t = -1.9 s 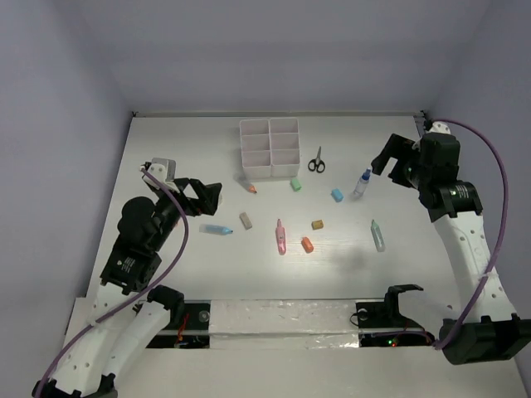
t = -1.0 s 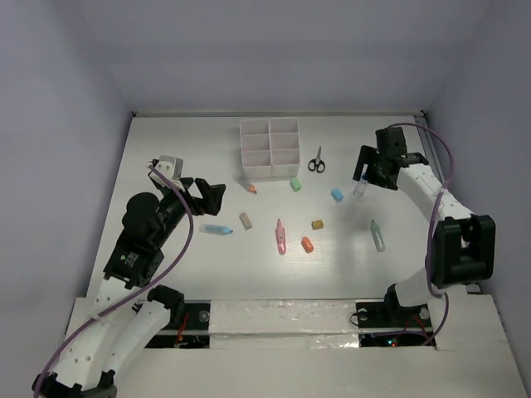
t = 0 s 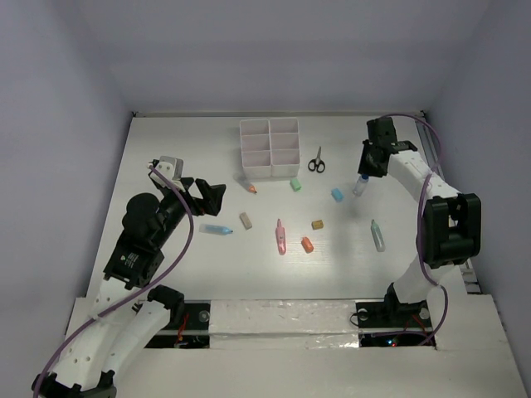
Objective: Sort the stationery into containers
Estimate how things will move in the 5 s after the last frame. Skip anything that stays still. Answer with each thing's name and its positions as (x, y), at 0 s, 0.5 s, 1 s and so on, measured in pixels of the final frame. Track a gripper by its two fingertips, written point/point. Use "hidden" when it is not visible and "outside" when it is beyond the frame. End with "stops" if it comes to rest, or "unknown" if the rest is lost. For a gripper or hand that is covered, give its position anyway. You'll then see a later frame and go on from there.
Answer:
clear spray bottle with blue cap: (361, 184) (325, 139) (301, 113) (293, 116) (291, 120) (290, 124) (290, 128) stops
robot's right gripper: (364, 172)/(370, 173) (333, 109)/(339, 110) (301, 105)/(306, 105) (294, 107)/(299, 107) (292, 107)/(298, 108) (290, 110)/(295, 110) (282, 112)/(299, 113) (308, 132)/(312, 132) (323, 160)/(330, 161) (323, 166)/(327, 166) (333, 164)/(333, 164)

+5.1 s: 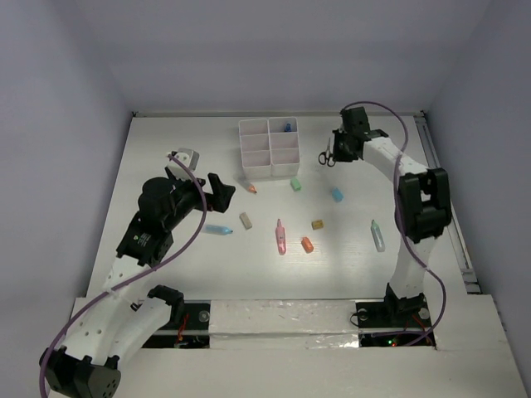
black-handled scissors: (327, 154) (283, 170) (256, 188) (256, 185) (250, 185) (250, 182) (248, 168) (246, 165) (246, 171) (249, 170) (262, 155)
robot's left gripper: (205, 179)/(234, 187) (228, 167)/(250, 171) (243, 166)/(250, 166) (237, 166)/(251, 165) (237, 166)/(246, 165) (246, 162)/(247, 162) (247, 146)/(248, 146) (242, 147)/(242, 146) (245, 153)/(245, 152) (245, 156)/(246, 155) (240, 166)/(247, 152)
robot's right gripper: (336, 159)/(336, 159) (292, 174)/(292, 174) (263, 189)/(263, 189) (263, 185)/(263, 185) (258, 183)/(258, 183) (257, 183)/(257, 183) (265, 183)/(275, 172) (260, 194)/(275, 169) (251, 185)/(266, 159) (250, 181)/(255, 172) (249, 181)/(249, 181)

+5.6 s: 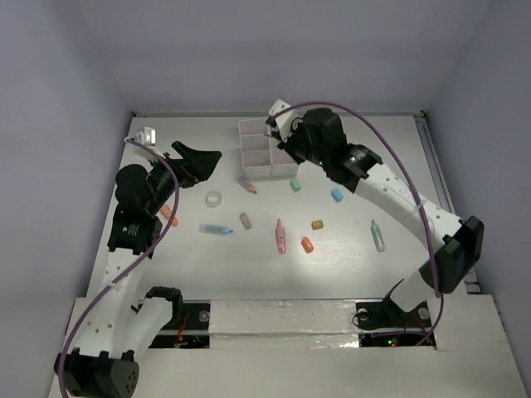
black-handled scissors: (278, 137) (289, 136) (289, 138) (286, 141) (280, 146) (282, 148) (282, 148) (282, 148) (282, 148) hidden hidden
robot's left gripper: (199, 158)/(220, 152) (204, 177)/(230, 180) (203, 180)/(230, 184) (201, 179)/(229, 183) (200, 179)/(228, 182) (193, 178)/(222, 180) (182, 175)/(213, 177) (176, 173)/(209, 175) stops
robot's right gripper: (282, 143)/(282, 143) (293, 140)/(293, 140) (296, 141)/(296, 141) (293, 145)/(297, 140) (297, 129)/(301, 126) (313, 153)/(314, 153) (318, 181)/(335, 179) (290, 199)/(306, 193) (251, 207)/(253, 205) (241, 223)/(250, 216) (255, 197)/(258, 196)

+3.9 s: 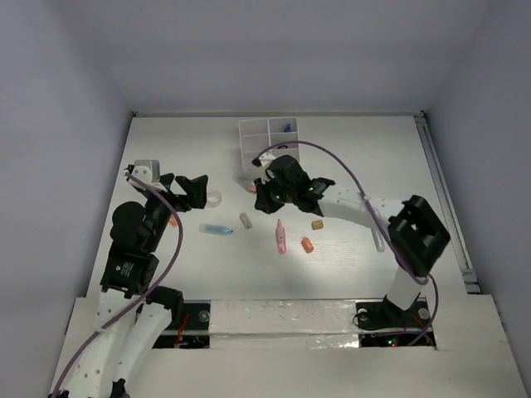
grey eraser: (246, 221) hidden hidden (286, 160) (290, 157) (291, 159) (291, 159) (291, 159) (291, 159) hidden hidden
robot's right gripper: (256, 205)/(257, 205) (242, 221)/(252, 214) (249, 211)/(252, 209) (292, 152)/(295, 151) (289, 152)/(292, 152) (286, 154)/(294, 152) (291, 161)/(300, 159) (308, 214)/(329, 212) (309, 224)/(322, 222) (295, 189)/(303, 188) (282, 157)/(289, 156)

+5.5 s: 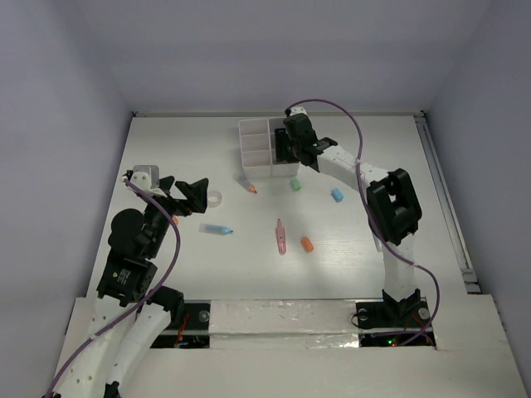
robot's left gripper: (174, 176)/(207, 178) (173, 176)/(207, 177) (169, 182)/(200, 174) (194, 198)/(203, 194) (201, 198)/(209, 195) (205, 197)/(207, 196) (217, 128)/(219, 127) (236, 122)/(238, 122) (243, 116)/(244, 116) (244, 121)/(245, 121) (241, 125)/(251, 125)
robot's right gripper: (279, 154)/(295, 152) (253, 156)/(254, 155) (223, 178)/(228, 175) (277, 174)/(284, 170) (285, 190)/(292, 185) (285, 190)/(291, 186) (293, 183)/(301, 179) stops

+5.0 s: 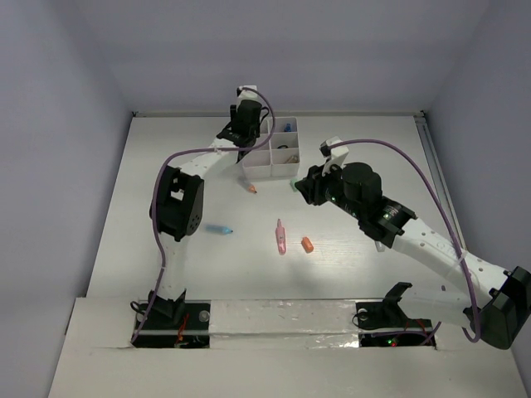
pink highlighter: (280, 237) (280, 237) (280, 237) (280, 237) (280, 237) (280, 237) hidden (271, 219) (262, 192) (264, 196) (269, 199)
robot's left gripper: (241, 125)/(251, 125) (239, 114)/(255, 114) (208, 135)/(234, 137) (203, 184)/(232, 189) (200, 184)/(231, 190) (200, 184)/(230, 189) (199, 184)/(229, 189) (207, 186)/(235, 192) (225, 191)/(246, 202) (239, 189)/(252, 192) (253, 190)/(262, 190)
robot's right gripper: (296, 181)/(303, 178) (298, 180)/(304, 177) (300, 193)/(305, 191) (290, 225)/(305, 222) (271, 236)/(291, 229) (280, 250)/(292, 246) (282, 249)/(288, 247) (273, 229)/(277, 228) (270, 207)/(272, 206) (275, 217)/(277, 216) (277, 216)/(280, 214)

